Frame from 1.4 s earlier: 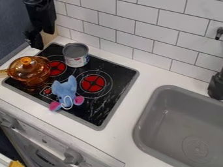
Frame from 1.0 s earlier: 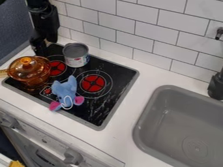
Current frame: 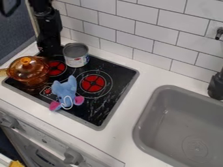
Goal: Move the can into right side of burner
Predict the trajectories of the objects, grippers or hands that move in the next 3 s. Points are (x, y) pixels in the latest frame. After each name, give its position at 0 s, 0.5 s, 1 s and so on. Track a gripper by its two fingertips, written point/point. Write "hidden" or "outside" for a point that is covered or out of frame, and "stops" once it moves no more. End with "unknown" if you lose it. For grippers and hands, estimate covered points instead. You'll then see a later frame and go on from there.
tin can: (76, 55) (79, 57) (84, 61) (94, 67) (105, 73) (115, 79) (121, 82)
black robot gripper: (51, 61)/(44, 59) (59, 63)/(51, 61) (68, 67)/(60, 64) (77, 72)/(70, 68) (85, 73)/(78, 70) (93, 75)/(86, 72) (98, 76)/(91, 73)

